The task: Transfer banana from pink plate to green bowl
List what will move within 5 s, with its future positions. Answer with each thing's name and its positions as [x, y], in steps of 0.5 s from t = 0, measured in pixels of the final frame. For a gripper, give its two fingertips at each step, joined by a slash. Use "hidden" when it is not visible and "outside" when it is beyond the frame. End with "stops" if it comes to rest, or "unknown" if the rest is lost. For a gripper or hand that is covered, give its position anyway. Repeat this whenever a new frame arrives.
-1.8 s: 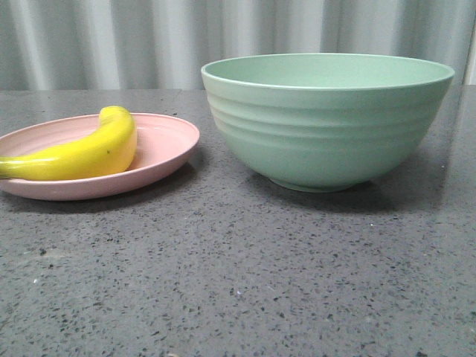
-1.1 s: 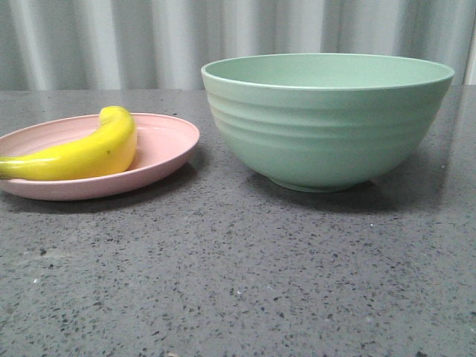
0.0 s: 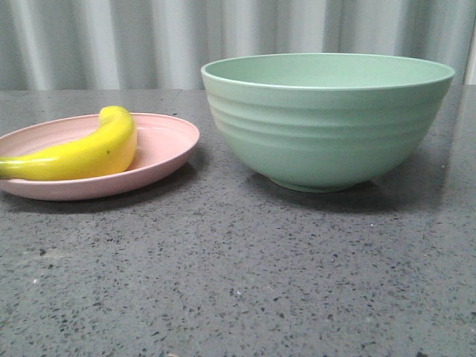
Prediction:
yellow banana: [80, 151] [80, 151] [80, 151] [80, 151] [80, 151] [80, 151] [80, 151] [80, 151] [93, 119] [115, 66] [144, 25]
left black gripper: outside outside outside outside outside outside [80, 103]/[18, 100] [115, 137]/[51, 129] [154, 125]/[89, 113] [178, 68]/[116, 56] [211, 24]/[150, 11]

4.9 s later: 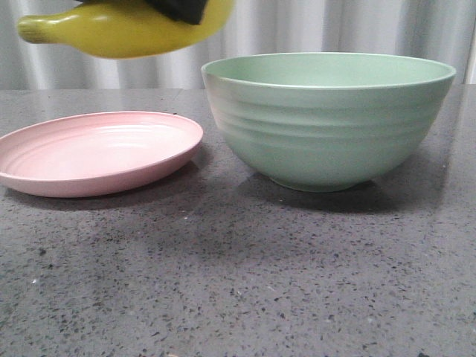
yellow banana: [132, 24] [191, 31] [212, 36] [224, 40] [296, 23] [327, 85] [329, 103] stops
left black gripper: [197, 23]/[138, 10] [268, 29]/[200, 14] [284, 19]/[213, 12] [286, 5]/[215, 9] outside outside outside outside outside outside outside
right black gripper: outside [290, 0]/[345, 10] [289, 1]/[342, 11] [287, 3]/[338, 11] outside [318, 43]/[370, 45] [323, 10]/[377, 23] outside outside outside outside

